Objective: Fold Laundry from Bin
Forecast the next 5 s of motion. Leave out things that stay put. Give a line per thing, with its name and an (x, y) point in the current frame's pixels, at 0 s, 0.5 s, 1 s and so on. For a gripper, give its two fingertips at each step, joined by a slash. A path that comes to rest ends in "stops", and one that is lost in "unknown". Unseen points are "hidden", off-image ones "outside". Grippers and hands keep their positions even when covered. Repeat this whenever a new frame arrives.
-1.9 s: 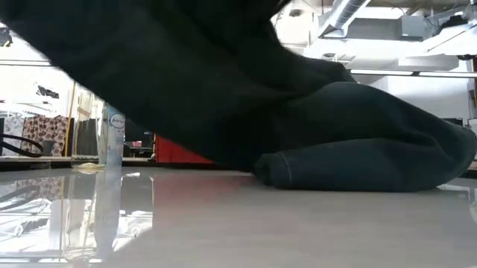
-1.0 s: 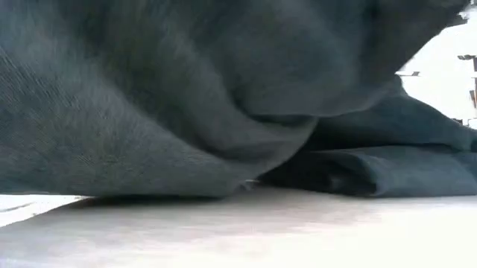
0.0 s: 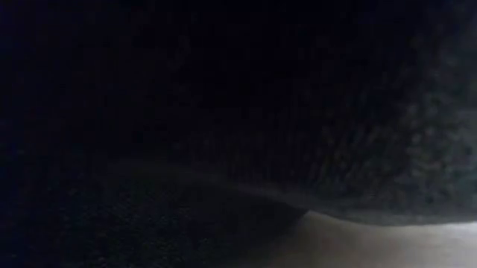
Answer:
robot's left gripper: outside outside outside outside outside outside outside (227, 77)/(246, 47) (229, 105)/(245, 68) (215, 124)/(231, 88) (214, 125)/(229, 89)
robot's right gripper: outside outside outside (431, 11)/outside outside (379, 61)/(408, 108) (329, 76)/(344, 98) (362, 38)/(364, 42) (388, 20)/(389, 24) stops

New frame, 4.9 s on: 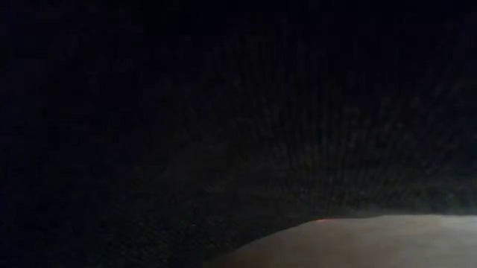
dark blue jeans: (226, 124) (227, 125) (229, 126) (254, 118) (347, 87) (311, 81) (275, 76) (243, 91) (241, 89) (233, 87) (236, 84)
robot's left gripper: (214, 125)/(229, 89) (216, 128)/(231, 90) (259, 124)/(273, 78) (308, 37)/(306, 6) outside outside outside outside outside outside outside
robot's right gripper: (391, 21)/(393, 25) (391, 21)/(393, 25) (395, 16)/(397, 20) outside/(395, 5) outside outside outside outside outside outside outside

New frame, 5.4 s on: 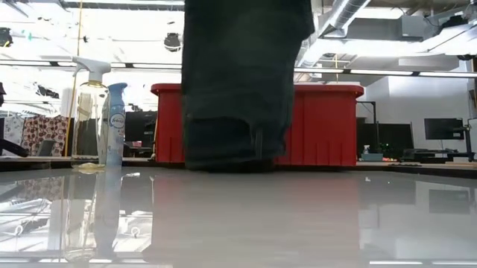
dark blue jeans: (241, 80) (246, 84) (250, 87) (248, 94) (242, 103) (240, 117) (243, 130) stops
robot's right gripper: outside outside outside/(343, 15) outside outside outside outside outside outside/(394, 30) outside/(383, 112) outside/(364, 87)

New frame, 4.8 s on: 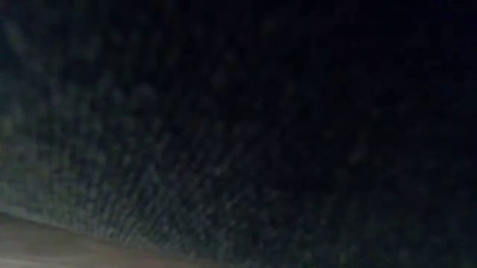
dark blue jeans: (243, 130) (243, 130) (244, 130) (245, 130) (246, 129) (244, 129) (241, 132) (238, 134) (238, 134) (237, 111) (197, 89)
robot's right gripper: outside/(341, 100) (271, 19)/(337, 122) (247, 40)/(307, 132) (210, 66)/(235, 112) (198, 39)/(201, 47) (226, 39)/(230, 47) (235, 47)/(238, 55) (237, 50)/(241, 58) (226, 60)/(230, 68) outside outside

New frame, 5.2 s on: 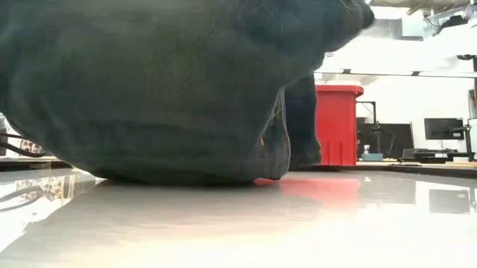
dark blue jeans: (171, 84) (183, 90) (183, 89) (182, 88) (190, 93) (198, 98) (176, 97) (160, 110) (167, 136) (177, 139) (199, 140)
robot's left gripper: outside outside outside outside outside outside outside (134, 49)/(134, 49) (147, 99)/(148, 100) (152, 104)/(158, 110) (167, 90)/(174, 96)
robot's right gripper: outside outside outside outside outside outside outside (234, 52)/(236, 54) (231, 124)/(233, 125) (231, 104)/(241, 108) (232, 97)/(250, 106)

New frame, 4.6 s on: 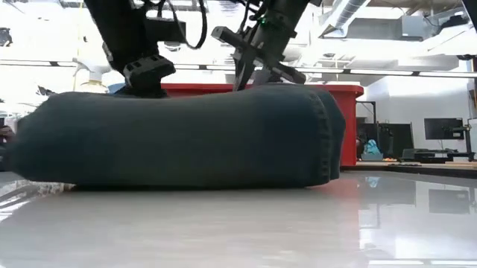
dark blue jeans: (182, 139) (204, 141) (217, 142) (217, 143) (217, 143) (217, 143) (208, 143) (206, 145) (211, 150) (216, 156) (229, 156)
robot's left gripper: (157, 98)/(162, 104) (167, 91)/(175, 97) (155, 87)/(168, 93) (162, 23)/(181, 10) (206, 21)/(212, 9) (200, 90)/(200, 90) (169, 144)/(169, 144) (199, 106)/(199, 106) (214, 102)/(214, 102) (198, 180)/(198, 180) (204, 100)/(204, 100)
robot's right gripper: (231, 99)/(243, 104) (232, 98)/(251, 107) (237, 102)/(255, 111) (253, 74)/(268, 85) (242, 46)/(250, 56) (239, 113)/(239, 113) (234, 163)/(234, 163) (241, 91)/(241, 91) (255, 98)/(255, 99) (274, 200)/(274, 200) (247, 109)/(247, 109)

